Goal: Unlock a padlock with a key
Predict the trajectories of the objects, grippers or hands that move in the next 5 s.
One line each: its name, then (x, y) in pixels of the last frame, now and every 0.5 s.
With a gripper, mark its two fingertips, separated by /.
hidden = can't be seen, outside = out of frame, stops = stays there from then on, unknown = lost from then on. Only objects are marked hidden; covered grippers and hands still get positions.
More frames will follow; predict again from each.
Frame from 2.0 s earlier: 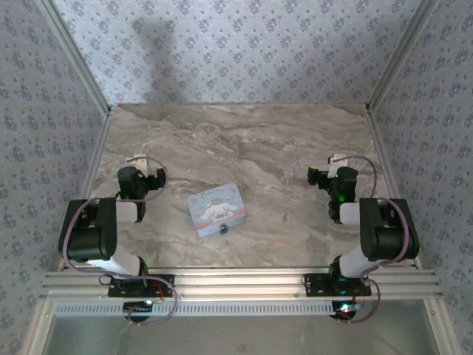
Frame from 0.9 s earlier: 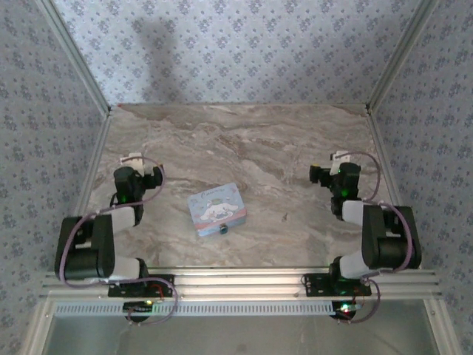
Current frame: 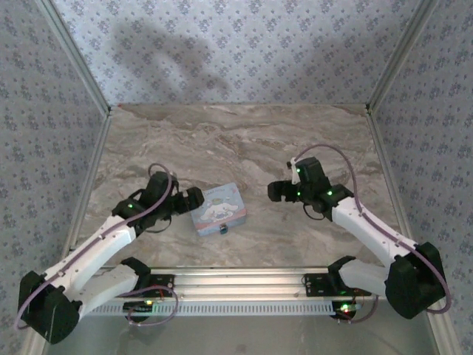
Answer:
light blue cartoon tin box: (217, 209) (217, 209) (225, 205) (230, 197) (234, 188) (238, 182) stops
small teal padlock: (223, 229) (223, 229) (228, 226) (230, 217) (232, 208) (233, 200) stops
robot's left gripper: (174, 201)/(197, 191) (192, 216)/(211, 207) (200, 208)/(218, 200) (210, 185)/(227, 179) (217, 169)/(233, 163) (204, 161)/(224, 154) (206, 168)/(228, 166) (205, 179)/(228, 176) (202, 179)/(226, 176) (200, 177)/(223, 173) (215, 178)/(229, 166)
robot's right gripper: (272, 186)/(295, 183) (246, 206)/(265, 202) (235, 199)/(251, 198) (246, 184)/(260, 187) (249, 179)/(262, 183) (261, 176)/(277, 180) (281, 204)/(295, 206) (280, 216)/(290, 217) (285, 216)/(289, 217) (284, 212)/(285, 212) (278, 196)/(279, 196)

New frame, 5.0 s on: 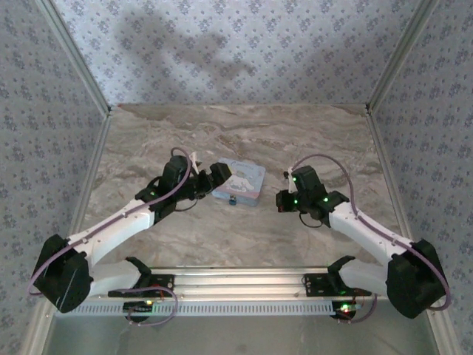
small metal key: hidden hidden hidden (245, 179) (246, 179) (247, 177) (242, 168) (240, 164) stops
robot's left gripper: (215, 178)/(229, 166) (236, 176)/(238, 159) (246, 178)/(246, 160) (248, 177)/(247, 163) (247, 175)/(246, 166) (246, 171)/(246, 169) (241, 167)/(241, 167) (235, 154)/(235, 154) stops
robot's right gripper: (278, 196)/(278, 196) (260, 182)/(260, 182) (247, 175)/(248, 175) (246, 175)/(247, 175) (247, 175)/(248, 174) (248, 174)/(248, 174) (257, 173)/(263, 172) (248, 168)/(254, 164) (238, 170)/(242, 167) (235, 167)/(238, 165) (234, 167)/(236, 166)

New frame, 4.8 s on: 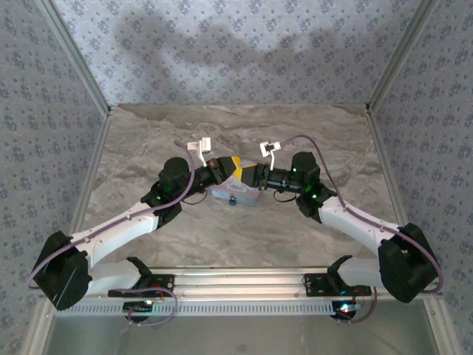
small metal key: (239, 164) (239, 166) (238, 168) (242, 169) (246, 169) (243, 173) (241, 177) stops
robot's left gripper: (237, 154)/(237, 154) (236, 153)/(236, 153) (237, 154)/(237, 154) (237, 156)/(237, 156) (222, 154)/(228, 151) (203, 181)/(219, 179) (208, 193)/(226, 193) (214, 199)/(231, 200) (222, 196)/(237, 198) (227, 196)/(240, 198) (228, 195)/(238, 197)
robot's right gripper: (234, 168)/(236, 166) (235, 166)/(236, 166) (239, 166)/(239, 166) (241, 167)/(242, 167) (249, 167)/(249, 167) (248, 175)/(249, 175) (242, 176)/(243, 176) stops

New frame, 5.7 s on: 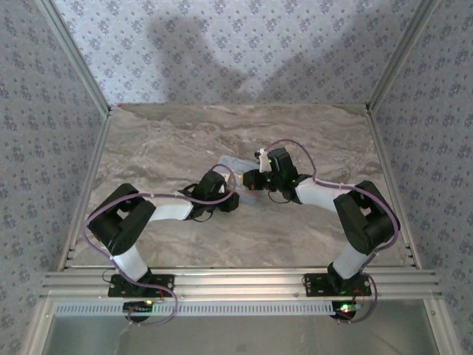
small metal key: (238, 177) (238, 177) (238, 177) (240, 179) (253, 190) (254, 198) (252, 204) (250, 205) (248, 203) stops
robot's left gripper: (230, 195)/(238, 195) (231, 195)/(238, 195) (233, 195)/(239, 195) (235, 195)/(240, 195) (237, 194)/(241, 194) stops
robot's right gripper: (242, 176)/(242, 176) (242, 176)/(242, 176) (242, 175)/(242, 175) (243, 176)/(243, 176) (256, 186)/(256, 186) (257, 205)/(257, 205) (253, 206)/(253, 206) (254, 204)/(254, 204) (253, 202)/(253, 202) stops

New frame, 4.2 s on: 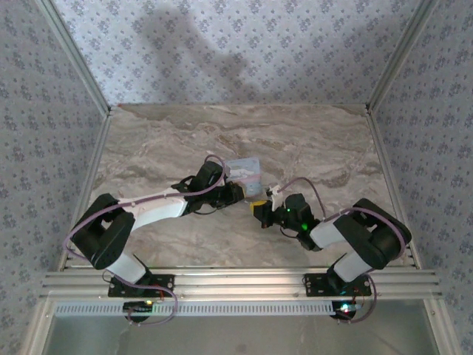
robot's left gripper: (241, 192)/(244, 191) (240, 193)/(244, 191) (241, 193)/(244, 191) (241, 193)/(244, 191) (240, 193)/(244, 191) (240, 192)/(244, 190) (240, 191)/(243, 189) (240, 189)/(243, 188) (241, 190)/(244, 188) (237, 191)/(244, 188) (222, 192)/(232, 185)
robot's right gripper: (252, 202)/(252, 202) (250, 200)/(251, 200) (250, 200)/(250, 200) (250, 200)/(250, 200) (249, 200)/(249, 199) (248, 199)/(249, 198) (247, 198)/(248, 198) (245, 195)/(245, 195) (245, 196)/(245, 195) (245, 200)/(245, 200) (242, 205)/(242, 205)

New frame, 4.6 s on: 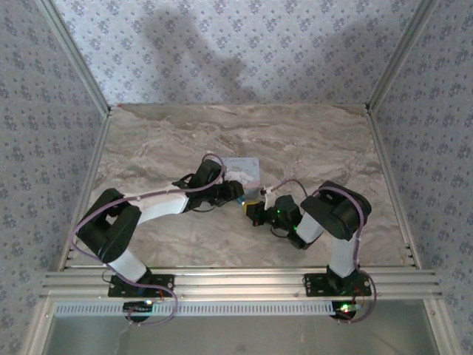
robot's left gripper: (234, 192)/(243, 187) (222, 194)/(231, 187) (226, 198)/(233, 190) (229, 199)/(234, 193) (231, 195)/(233, 193) (233, 195)/(234, 193) stops
robot's right gripper: (245, 202)/(245, 202) (240, 205)/(240, 205) (235, 204)/(235, 204) (234, 204)/(235, 204) (235, 202)/(235, 202) (237, 201)/(241, 201) (247, 192)/(260, 185) (250, 205)/(265, 184) (243, 216)/(252, 196) (242, 209)/(250, 195) (237, 205)/(242, 196)

